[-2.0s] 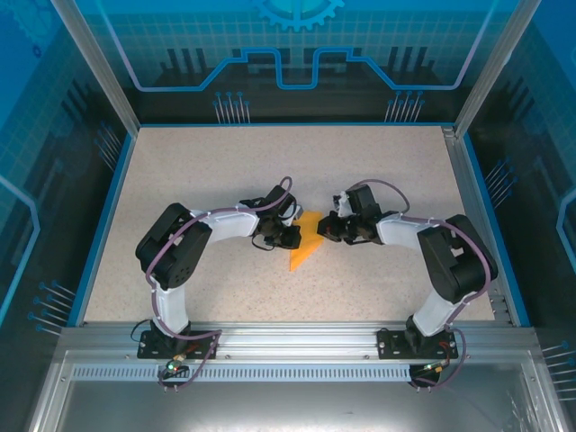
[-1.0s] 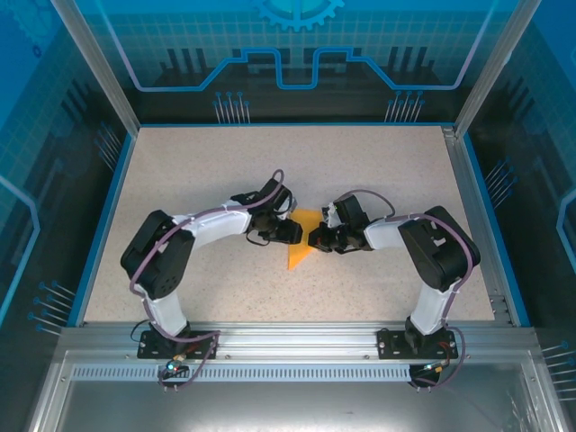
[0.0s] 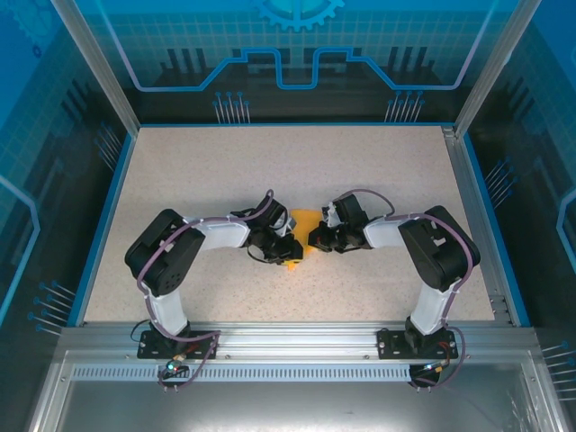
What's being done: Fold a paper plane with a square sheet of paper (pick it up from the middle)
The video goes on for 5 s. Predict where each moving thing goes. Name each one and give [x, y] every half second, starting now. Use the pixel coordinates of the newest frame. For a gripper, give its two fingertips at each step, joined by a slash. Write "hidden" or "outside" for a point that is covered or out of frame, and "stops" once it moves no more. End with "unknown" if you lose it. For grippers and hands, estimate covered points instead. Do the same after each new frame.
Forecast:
robot's right gripper: [308, 244]/[308, 244] [309, 238]/[309, 238] [297, 245]/[297, 245] [299, 248]/[299, 248] [309, 241]/[309, 241] [321, 232]/[321, 232] [301, 246]/[301, 246] [303, 251]/[303, 251] [301, 255]/[301, 255] [305, 252]/[305, 252] [322, 236]/[322, 236]

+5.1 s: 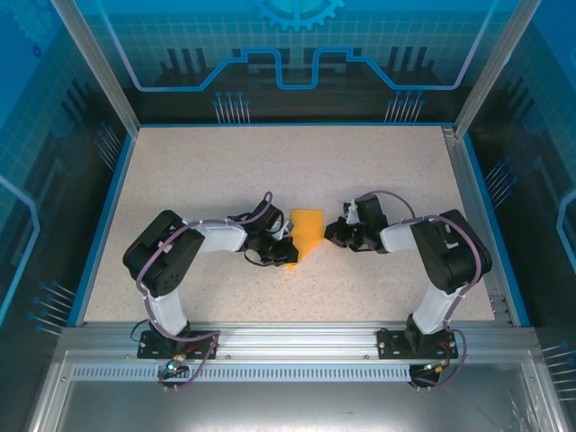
robot's left gripper: [295, 263]/[296, 263] [295, 263]/[296, 263] [291, 263]/[294, 262] [301, 247]/[305, 245] [304, 251]/[307, 249] [302, 259]/[302, 259] [302, 257]/[302, 257] [297, 263]/[297, 263] [285, 276]/[285, 276] [292, 246]/[295, 246] [292, 241]/[295, 241]
robot's right gripper: [324, 235]/[324, 235] [310, 241]/[310, 241] [309, 246]/[309, 246] [308, 246]/[308, 246] [308, 247]/[308, 247] [308, 247]/[308, 247] [308, 247]/[308, 247] [308, 247]/[308, 247] [308, 246]/[308, 246] [315, 228]/[319, 230] [320, 235]/[327, 238]

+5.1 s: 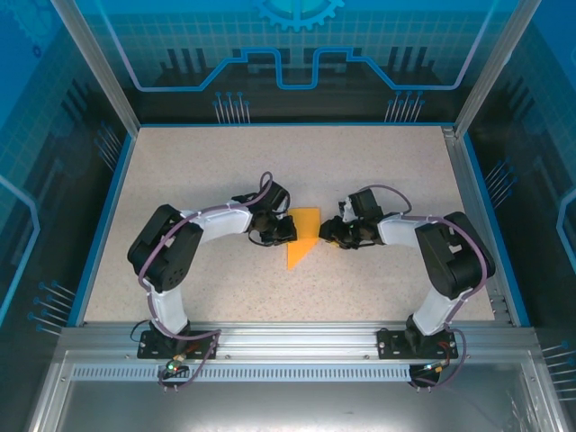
robot's left gripper: [291, 241]/[293, 240] [289, 243]/[291, 243] [289, 244]/[291, 243] [287, 242]/[291, 241] [286, 243]/[290, 242] [285, 244]/[289, 242] [278, 247]/[285, 244] [279, 248]/[288, 245] [283, 250]/[296, 249] [274, 243]/[289, 242] [280, 244]/[296, 245]
robot's right gripper: [319, 236]/[327, 240] [315, 234]/[322, 238] [313, 232]/[320, 237] [312, 229]/[319, 233] [310, 232]/[316, 237] [306, 227]/[313, 232] [301, 218]/[303, 219] [311, 220]/[311, 220] [311, 214]/[311, 214] [299, 213]/[299, 213] [297, 213]/[297, 213]

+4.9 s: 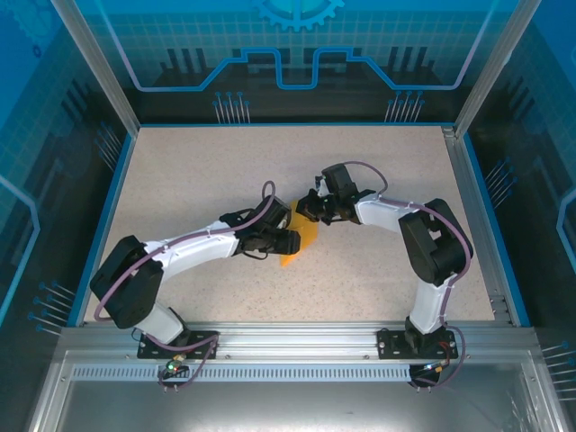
robot's left gripper: [279, 244]/[295, 245] [282, 250]/[298, 252] [286, 252]/[299, 255] [283, 252]/[296, 254] [284, 251]/[293, 253] [285, 251]/[291, 252] [291, 250]/[293, 250] [291, 252]/[293, 252] [295, 251]/[297, 251] stops
robot's right gripper: [296, 212]/[297, 212] [296, 212]/[299, 214] [296, 217]/[299, 219] [296, 217]/[297, 218] [296, 216]/[297, 217] [296, 217]/[297, 217] [307, 214]/[315, 219] [320, 221]/[330, 227] [307, 235]/[309, 236] [301, 231]/[302, 232] [298, 226]/[299, 227]

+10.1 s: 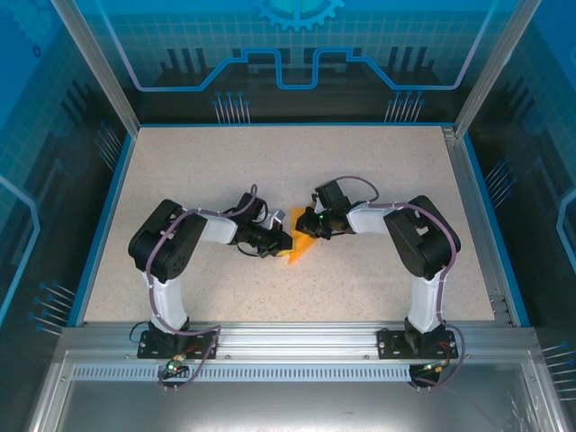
robot's left gripper: [294, 251]/[295, 251] [293, 255]/[294, 254] [293, 256]/[294, 256] [292, 261]/[292, 260] [291, 262]/[291, 262] [289, 262]/[290, 262] [289, 251]/[292, 251] [298, 250]/[301, 248] [295, 256]/[297, 255] [286, 262]/[288, 261] [299, 251]/[302, 250]

